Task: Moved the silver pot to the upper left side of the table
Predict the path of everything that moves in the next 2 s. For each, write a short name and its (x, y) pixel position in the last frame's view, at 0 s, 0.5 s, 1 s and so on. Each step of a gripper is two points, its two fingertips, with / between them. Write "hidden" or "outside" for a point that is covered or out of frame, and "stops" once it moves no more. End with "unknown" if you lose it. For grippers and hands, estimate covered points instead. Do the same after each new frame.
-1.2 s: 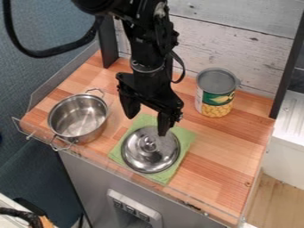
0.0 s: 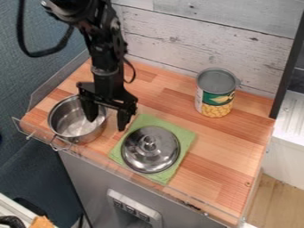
silver pot: (78, 119) (79, 117) (91, 104) (108, 90) (119, 83)
black robot gripper: (91, 121)/(121, 130) (97, 124)/(112, 129) (109, 108)/(115, 111) (125, 93)/(131, 96) (137, 89)/(142, 92)

